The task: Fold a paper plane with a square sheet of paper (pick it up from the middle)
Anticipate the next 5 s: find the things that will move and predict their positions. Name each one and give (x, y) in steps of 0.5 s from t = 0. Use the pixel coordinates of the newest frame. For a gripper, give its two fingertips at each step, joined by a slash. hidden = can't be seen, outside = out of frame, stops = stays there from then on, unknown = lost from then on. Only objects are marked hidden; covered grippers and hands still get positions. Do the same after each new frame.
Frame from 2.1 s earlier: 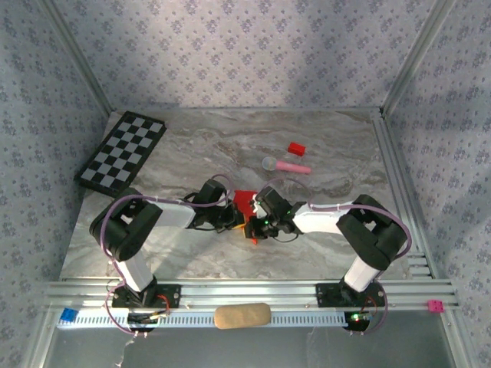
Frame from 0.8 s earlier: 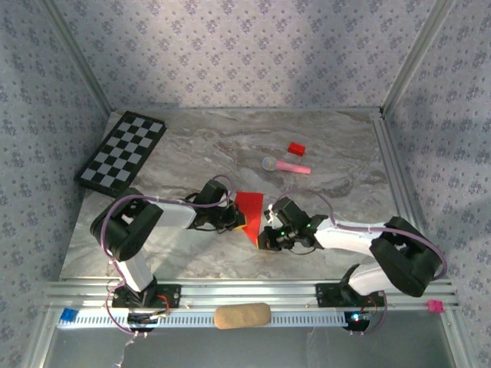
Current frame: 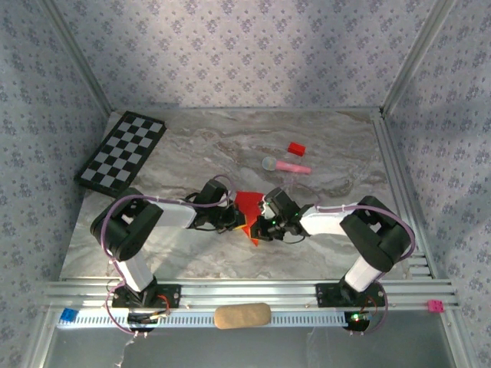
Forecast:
robot's left gripper: (245, 224)/(246, 224) (247, 221)/(248, 221) (245, 224)/(245, 223) (234, 216)/(235, 216) (240, 212)/(240, 212) (244, 223)/(244, 223) (243, 222)/(243, 222) (243, 222)/(243, 222) (243, 222)/(243, 222) (243, 222)/(243, 222) (247, 222)/(248, 222)
robot's right gripper: (251, 236)/(251, 236) (252, 236)/(252, 236) (252, 236)/(253, 236) (253, 235)/(253, 235) (254, 235)/(254, 235) (254, 235)/(254, 235) (246, 229)/(246, 229) (252, 235)/(252, 235) (263, 239)/(263, 239) (255, 234)/(255, 234) (255, 235)/(255, 235)

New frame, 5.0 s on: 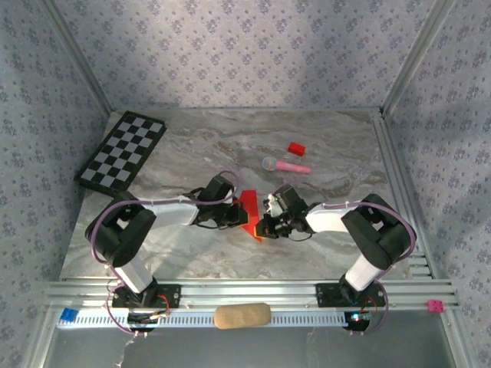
robot's left gripper: (247, 222)/(248, 222) (246, 225)/(246, 225) (232, 217)/(232, 217) (224, 210)/(224, 210) (222, 206)/(227, 204) (222, 207)/(228, 203) (224, 207)/(231, 203) (227, 206)/(234, 202) (228, 208)/(236, 203) (233, 208)/(240, 203) (235, 208)/(239, 205)
robot's right gripper: (255, 235)/(255, 235) (256, 235)/(256, 235) (256, 235)/(256, 235) (259, 237)/(259, 237) (261, 218)/(268, 218) (259, 221)/(264, 221) (259, 220)/(260, 220) (260, 218)/(260, 218) stops

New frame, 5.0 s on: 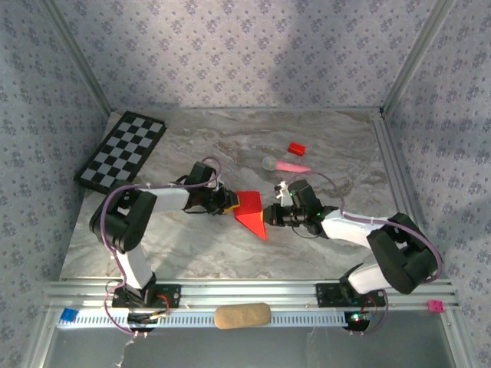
robot's right gripper: (261, 216)/(261, 216) (264, 218)/(270, 218) (270, 213)/(289, 210) (286, 206)/(305, 208) (266, 229)/(278, 221) (256, 233)/(263, 224) (256, 230)/(262, 223) (256, 228)/(260, 224) stops

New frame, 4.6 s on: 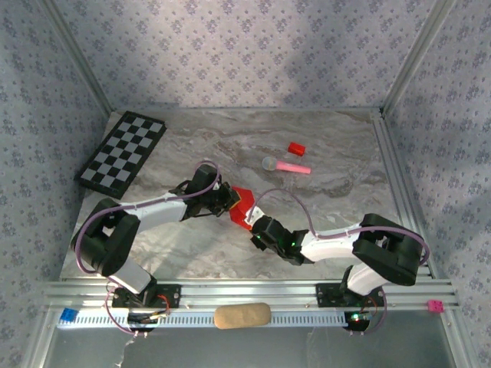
robot's left gripper: (239, 201)/(240, 200) (239, 201)/(239, 200) (238, 200)/(239, 199) (233, 203)/(241, 195) (227, 200)/(235, 191) (227, 199)/(232, 194) (229, 202)/(231, 199) (231, 206)/(231, 205) (231, 210)/(232, 210) stops

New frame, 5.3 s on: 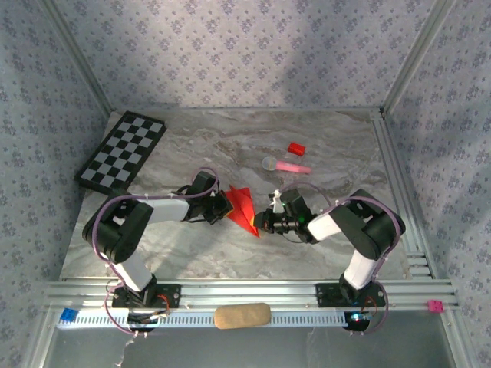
robot's left gripper: (231, 210)/(232, 210) (233, 207)/(234, 206) (244, 206)/(245, 205) stops
robot's right gripper: (251, 223)/(251, 223) (251, 223)/(251, 223) (251, 223)/(251, 223) (251, 223)/(251, 223) (251, 223)/(251, 223) (251, 223)/(251, 223) (251, 223)/(252, 223) (251, 225)/(254, 227) (254, 229)/(257, 230) (257, 232)/(259, 233) (260, 235)/(261, 236)

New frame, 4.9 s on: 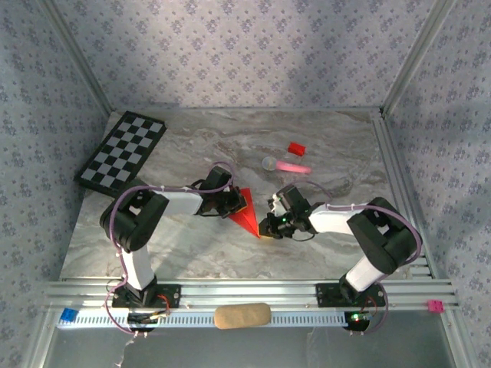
robot's right gripper: (258, 234)/(260, 234) (260, 236)/(262, 237) (253, 222)/(253, 222) (248, 221)/(248, 221) (250, 227)/(250, 227) (250, 228)/(251, 228) (250, 229)/(250, 229) (251, 231)/(251, 231) (255, 234)/(255, 234) (260, 240)/(261, 240) (250, 223)/(250, 223)

